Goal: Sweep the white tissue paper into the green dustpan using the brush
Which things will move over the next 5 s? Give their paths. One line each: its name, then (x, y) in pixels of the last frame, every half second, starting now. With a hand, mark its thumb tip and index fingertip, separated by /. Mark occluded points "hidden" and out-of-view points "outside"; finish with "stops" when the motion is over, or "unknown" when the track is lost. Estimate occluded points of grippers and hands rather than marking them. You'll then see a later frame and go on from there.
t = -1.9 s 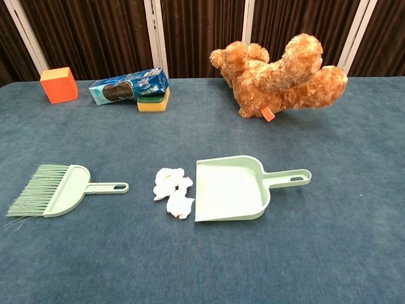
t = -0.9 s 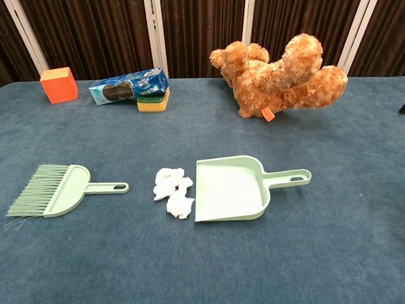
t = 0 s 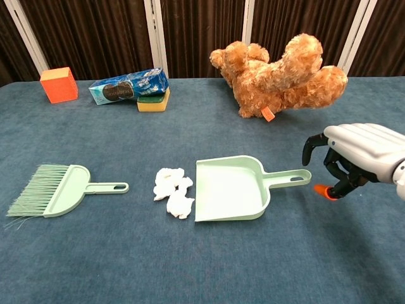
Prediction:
green dustpan: (238, 187) (238, 187) (238, 188) (241, 185) (247, 175) (252, 169) (253, 172) (254, 178) (253, 178) (255, 179) (256, 180)
green hand brush: (59, 191) (59, 191) (59, 191) (59, 191) (59, 191) (59, 191) (59, 191) (59, 191) (59, 191) (60, 190) (71, 184)
left robot hand: outside outside outside outside outside (14, 141)/(35, 104) (48, 171)/(76, 138) (76, 180)/(96, 154) (92, 193)/(104, 174) (94, 197)/(103, 181) (105, 184)/(111, 169)
right robot hand: (315, 187)/(305, 164) (301, 184)/(294, 163) (295, 190)/(290, 170) (296, 187)/(294, 170) (302, 174)/(299, 158) (307, 167)/(304, 152) (308, 167)/(303, 152) (309, 171)/(303, 155) (308, 170)/(302, 154) (309, 171)/(304, 156) (311, 171)/(305, 156)

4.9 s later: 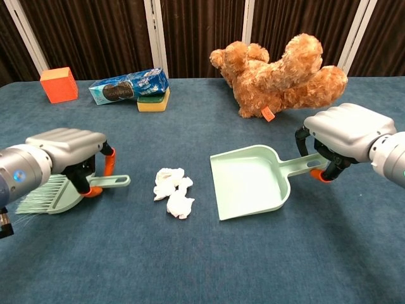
green dustpan: (256, 179) (258, 179) (266, 174) (264, 174) (270, 170) (278, 167) (284, 171) (282, 174) (283, 175) (285, 177) (289, 179)
green hand brush: (64, 188) (97, 171) (128, 175) (172, 172) (214, 163) (233, 141) (211, 149) (216, 176) (244, 157) (257, 133) (256, 108)
crumpled white tissue: (167, 182) (167, 182) (167, 182) (176, 182) (215, 179) (249, 168) (251, 173) (249, 175) (262, 170) (272, 166) (275, 167)
twisted white tissue: (180, 200) (180, 200) (180, 200) (186, 201) (213, 203) (235, 199) (233, 200) (232, 201) (253, 195) (267, 191) (269, 189)
left robot hand: (101, 191)/(107, 177) (123, 163)/(128, 147) (152, 162)/(155, 145) (198, 157)/(198, 139) (241, 145)/(238, 128) (253, 118)/(248, 101) (227, 121)/(221, 103) (233, 149)/(226, 132) (259, 130)/(251, 115) (272, 105)/(262, 91) (270, 78)/(259, 62)
right robot hand: (311, 172)/(305, 157) (313, 166)/(306, 152) (321, 160)/(314, 145) (320, 160)/(313, 145) (326, 156)/(319, 142) (333, 153)/(326, 138) (340, 157)/(333, 142) (338, 159)/(331, 144) (339, 160)/(332, 146) (341, 163)/(334, 149) (345, 167)/(338, 153)

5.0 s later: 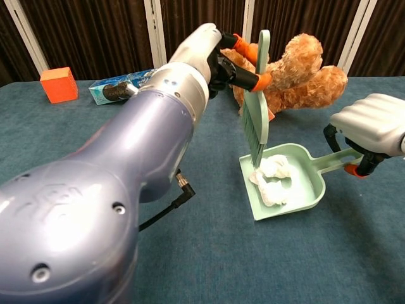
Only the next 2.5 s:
green hand brush: (256, 108) (222, 77) (169, 86) (129, 125) (159, 161) (159, 161)
crumpled white tissue: (275, 167) (282, 171) (286, 172) stops
left robot hand: (270, 78)/(259, 62) (235, 49)/(227, 31) (174, 63)/(174, 47) (112, 104)/(127, 80) (86, 121)/(123, 49) (46, 120)/(78, 36)
right robot hand: (345, 167)/(338, 153) (350, 162)/(319, 127) (357, 157)/(320, 115) (363, 154)/(325, 112) (375, 151)/(337, 105) (399, 151)/(362, 96)

